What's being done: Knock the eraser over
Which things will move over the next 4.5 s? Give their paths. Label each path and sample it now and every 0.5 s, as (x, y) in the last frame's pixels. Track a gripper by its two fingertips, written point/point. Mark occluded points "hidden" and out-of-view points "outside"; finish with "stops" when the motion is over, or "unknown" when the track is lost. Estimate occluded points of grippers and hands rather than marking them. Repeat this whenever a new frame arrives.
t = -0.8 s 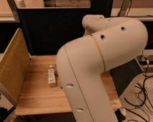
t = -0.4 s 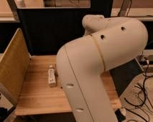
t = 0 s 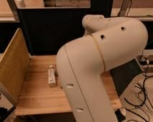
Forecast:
robot's right gripper: (81, 55)/(92, 48) (81, 55)/(92, 48) (83, 55)/(90, 50) (83, 54)/(84, 54) (77, 60)/(77, 60) (73, 65)/(73, 65) (72, 66)/(73, 66) (66, 75)/(67, 75) (60, 77)/(61, 76) (58, 69)/(58, 68)

